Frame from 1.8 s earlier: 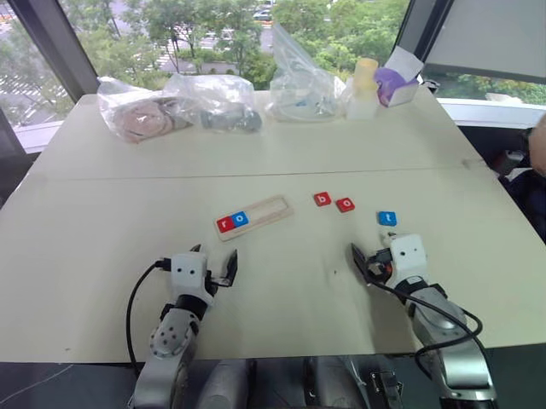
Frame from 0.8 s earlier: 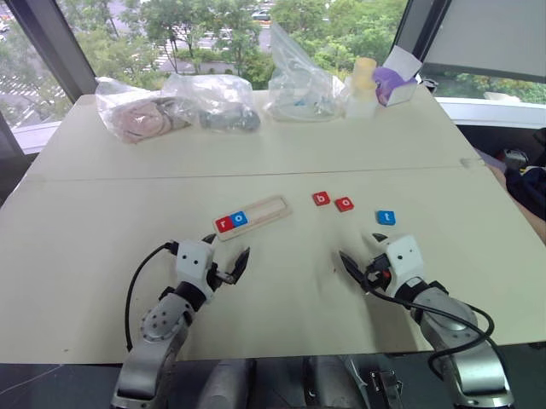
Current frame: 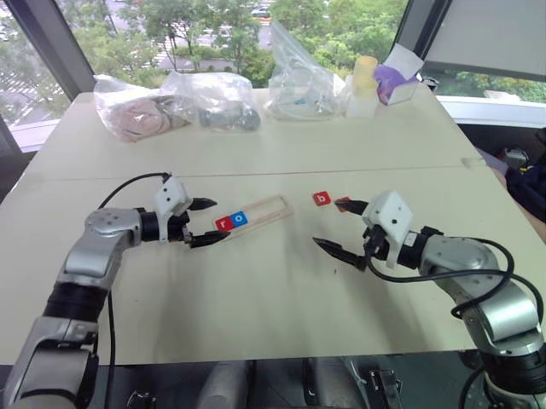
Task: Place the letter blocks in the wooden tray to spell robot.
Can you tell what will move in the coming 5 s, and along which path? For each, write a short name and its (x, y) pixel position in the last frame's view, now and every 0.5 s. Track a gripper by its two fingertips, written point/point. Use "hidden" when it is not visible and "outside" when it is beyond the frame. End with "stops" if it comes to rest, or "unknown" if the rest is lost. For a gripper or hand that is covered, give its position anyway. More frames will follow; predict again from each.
wooden tray: (253, 218) (252, 218) (252, 217) (265, 243) (277, 263) (277, 266) (274, 266) stops
red letter r block: (224, 224) (224, 223) (223, 222) (235, 243) (245, 261) (244, 265) (242, 265) stops
blue letter o block: (239, 219) (238, 219) (238, 218) (252, 241) (262, 260) (262, 263) (260, 263) stops
red letter b block: (321, 199) (321, 199) (321, 199) (321, 199) (321, 199) (321, 199) hidden hidden (314, 194) (312, 196) (308, 197)
left gripper: (218, 203)/(231, 233) (221, 206)/(233, 235) (224, 210)/(235, 237) (238, 232)/(242, 261) (249, 248)/(250, 283) (246, 251)/(249, 289) (230, 244)/(238, 281) (214, 237)/(227, 273) (217, 235)/(230, 271) (221, 234)/(234, 270) (221, 234)/(235, 270)
right gripper: (312, 238)/(334, 203) (312, 239)/(335, 205) (312, 241)/(336, 207) (311, 237)/(335, 203) (308, 235)/(332, 201) (303, 225)/(327, 196) (300, 213)/(321, 190) (297, 201)/(316, 184) (300, 199)/(311, 187) (297, 199)/(309, 187) (293, 201)/(308, 187)

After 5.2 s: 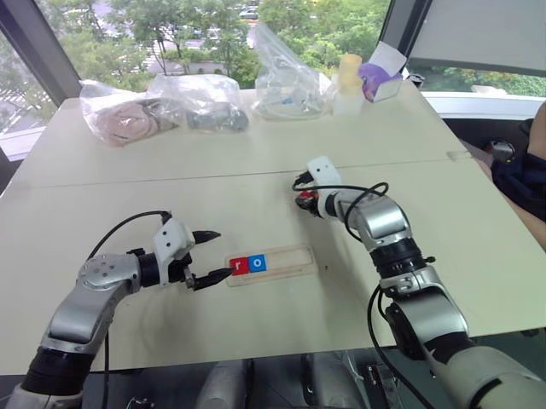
red letter b block: (308, 196) (339, 205) (353, 239) (356, 254) (353, 255) (339, 254) (290, 257) (279, 258) (276, 256) (276, 261) (276, 262)
left gripper: (221, 234)/(235, 270) (225, 238)/(238, 273) (232, 233)/(243, 271) (234, 232)/(244, 270) (233, 231)/(244, 270) (232, 232)/(243, 270) (230, 234)/(242, 272) (232, 234)/(245, 272) (235, 234)/(249, 272) stops
right gripper: (295, 200)/(308, 188) (333, 214)/(340, 198) (344, 245)/(358, 229) (353, 255)/(369, 231) (353, 261)/(356, 240) (341, 264)/(336, 245) (292, 267)/(289, 248) (280, 268)/(279, 248) (277, 267)/(276, 247) (276, 270)/(276, 250) (275, 278)/(274, 246)

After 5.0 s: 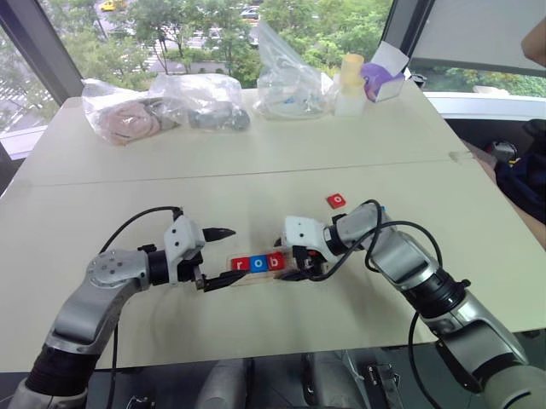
red letter o block: (336, 201) (336, 201) (336, 201) (333, 201) (353, 250) (356, 249) (357, 250) (354, 249) (353, 249) (354, 249) (349, 249)
left gripper: (236, 232)/(250, 271) (239, 232)/(252, 270) (241, 232)/(255, 269) (242, 230)/(256, 268) (241, 235)/(255, 273) (249, 234)/(262, 273) (243, 235)/(256, 273) (237, 235)/(251, 273) stops
right gripper: (275, 278)/(274, 246) (295, 248)/(301, 218) (319, 204)/(335, 187) (324, 204)/(334, 193) (345, 254)/(355, 239) (338, 253)/(358, 228) (349, 260)/(352, 225) (356, 261)/(342, 225) (351, 263)/(336, 228) (354, 261)/(340, 227) (355, 257)/(344, 231)

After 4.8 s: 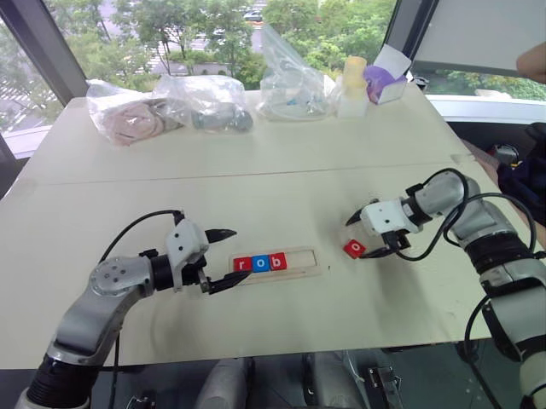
red letter o block: (354, 249) (342, 250) (315, 242) (301, 246) (297, 253) (295, 263) (295, 263) (294, 262) stops
right gripper: (358, 257)/(346, 225) (349, 256)/(341, 241) (318, 252)/(318, 233) (303, 256)/(306, 239) (299, 262)/(303, 244) (296, 275)/(299, 241) (301, 265)/(304, 228) (298, 267)/(301, 230) (294, 269)/(298, 233) (298, 258)/(304, 222) (305, 238)/(315, 203)

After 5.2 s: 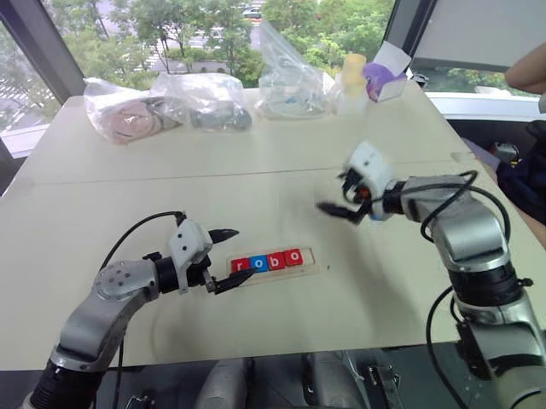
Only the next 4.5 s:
blue letter t block: (378, 213) hidden hidden hidden (352, 251) (345, 250) (332, 250) (320, 249) (312, 254) (306, 256)
right gripper: (316, 205)/(338, 176) (335, 213)/(349, 185) (354, 220)/(360, 193) (354, 235)/(360, 210) (348, 239)/(367, 210) (347, 255)/(365, 229) (335, 257)/(342, 235) (322, 259)/(320, 240) (314, 263)/(312, 244) (307, 265)/(305, 246)

